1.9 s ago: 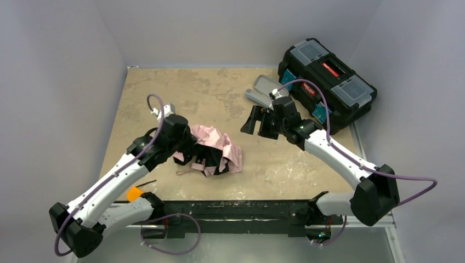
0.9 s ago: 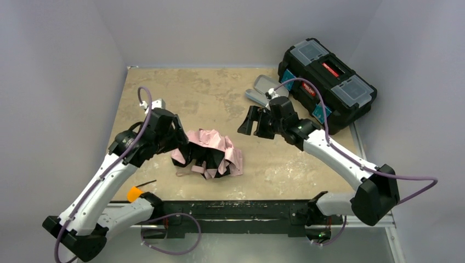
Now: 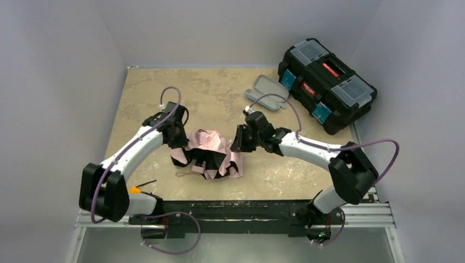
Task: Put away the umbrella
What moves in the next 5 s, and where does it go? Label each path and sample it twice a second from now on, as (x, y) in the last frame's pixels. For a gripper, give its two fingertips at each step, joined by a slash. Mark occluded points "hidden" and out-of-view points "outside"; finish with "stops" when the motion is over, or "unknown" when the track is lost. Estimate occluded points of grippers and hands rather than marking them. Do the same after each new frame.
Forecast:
pink and black folding umbrella: (208, 153) (216, 158) (219, 159) stops
robot's left gripper: (182, 146)/(185, 145) (209, 149)/(211, 149) (203, 141)/(209, 142) (198, 136)/(205, 136) (196, 140)/(204, 141) (199, 146)/(207, 146) (194, 144)/(204, 143) (180, 150)/(201, 146) (180, 150)/(201, 147) (190, 145)/(206, 137) (199, 143)/(204, 134)
robot's right gripper: (230, 149)/(233, 149) (226, 162)/(227, 162) (235, 160)/(246, 162) (242, 141)/(249, 141) (228, 161)/(229, 161) (226, 162)/(230, 161) (217, 145)/(224, 143) (214, 147)/(219, 146) (213, 146)/(213, 146) (206, 141)/(206, 141) (204, 141)/(204, 141)

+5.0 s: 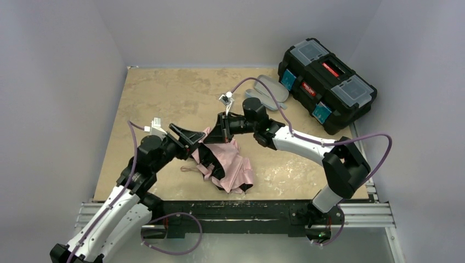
robot's left gripper: (199, 143)/(204, 134) (203, 136)/(205, 128) (204, 131)/(204, 131) (201, 134)/(201, 133) (201, 132)/(202, 131) (202, 132)/(203, 132) (202, 133)/(203, 133) (198, 132)/(198, 131) (197, 132)/(198, 132) (199, 120)/(200, 120) (200, 120)/(201, 119)
robot's right gripper: (204, 141)/(204, 141) (203, 141)/(203, 140) (203, 143)/(205, 142) (213, 133)/(231, 131) (223, 141)/(243, 146) (219, 154)/(239, 162) (221, 160)/(224, 161) (222, 160)/(223, 161) (219, 159)/(229, 161) (224, 138)/(238, 135) (211, 134)/(215, 131)

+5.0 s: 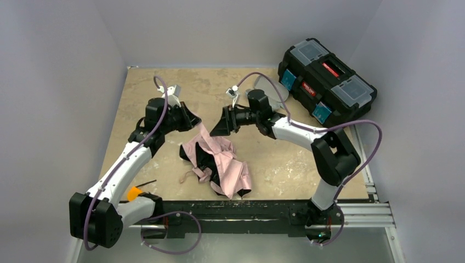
pink and black folding umbrella: (217, 163) (217, 163) (217, 163) (220, 163) (222, 164) (224, 166) (229, 167) (234, 168) (238, 173) (239, 174) (243, 176)
robot's left gripper: (200, 120)/(201, 119) (200, 120)/(201, 120) (195, 122)/(205, 121) (183, 147)/(204, 146) (191, 156)/(212, 159) (199, 162)/(219, 168) (221, 165)/(224, 166) (223, 168)/(227, 172) (227, 171)/(229, 174) (224, 167)/(233, 180) (219, 166)/(231, 186)
robot's right gripper: (210, 134)/(215, 131) (205, 137)/(206, 135) (204, 135)/(204, 135) (207, 129)/(207, 129) (211, 124)/(211, 124) (213, 129)/(213, 129) (215, 130)/(216, 130) (212, 123)/(213, 123) (217, 157)/(217, 157) (222, 162)/(223, 162) (222, 161)/(223, 161)

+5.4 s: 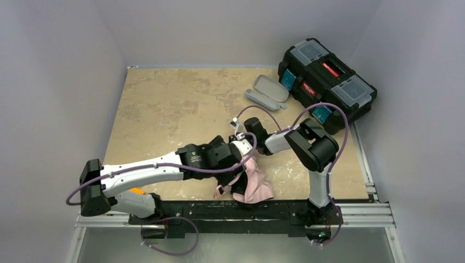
pink and black folding umbrella: (246, 177) (246, 179) (243, 177) (242, 176) (243, 175) (245, 176) (246, 177) (244, 173) (234, 160) (229, 154) (230, 159)
robot's left gripper: (213, 155)/(229, 175) (223, 171)/(236, 188) (231, 176)/(234, 179) (220, 156)/(223, 159) (222, 166)/(225, 171) (223, 166)/(235, 183) (223, 161)/(237, 175) (232, 169)/(240, 175) (225, 163)/(227, 164) (214, 146)/(217, 148) (219, 160)/(221, 162)
robot's right gripper: (222, 161)/(222, 161) (222, 161)/(222, 161) (221, 160)/(222, 160) (206, 133)/(207, 132) (219, 157)/(220, 157) (220, 158)/(221, 158) (220, 159)/(221, 159) (221, 159)/(221, 159) (214, 148)/(215, 148) (209, 127)/(209, 127) (219, 149)/(220, 149)

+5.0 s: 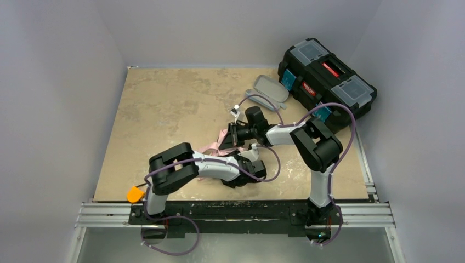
pink and black folding umbrella: (230, 158) (236, 164) (239, 167) (239, 168) (241, 166) (240, 169) (239, 171) (239, 170) (238, 167) (240, 170) (241, 172)
robot's left gripper: (219, 159)/(221, 161) (220, 161)/(230, 174) (216, 153)/(232, 163) (214, 167)/(230, 173) (225, 165)/(228, 166) (224, 166)/(228, 169) (224, 168)/(227, 172) (227, 166)/(229, 170) (222, 159)/(225, 163) (223, 163)/(228, 170) (224, 163)/(236, 177)
robot's right gripper: (219, 149)/(220, 149) (220, 153)/(220, 153) (220, 152)/(220, 152) (220, 153)/(220, 153) (219, 149)/(220, 149) (216, 143)/(216, 143) (212, 143)/(213, 143) (218, 155)/(218, 155) (216, 148)/(217, 148) (218, 153)/(218, 153) (218, 153)/(218, 153)

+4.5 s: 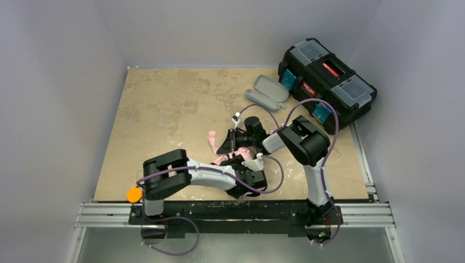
robot's left gripper: (223, 163)/(228, 171) (223, 162)/(236, 176) (218, 161)/(233, 172) (226, 165)/(238, 172) (233, 167)/(235, 168) (217, 147)/(220, 149) (220, 158)/(222, 160) (222, 162)/(225, 167) (224, 164)/(235, 178) (220, 156)/(235, 168) (226, 172)/(233, 177)
robot's right gripper: (218, 153)/(218, 153) (218, 153)/(218, 153) (218, 153)/(218, 153) (218, 153)/(218, 153) (218, 152)/(218, 152) (206, 128)/(206, 128) (214, 145)/(215, 145) (218, 151)/(218, 151) (220, 155)/(221, 155) stops

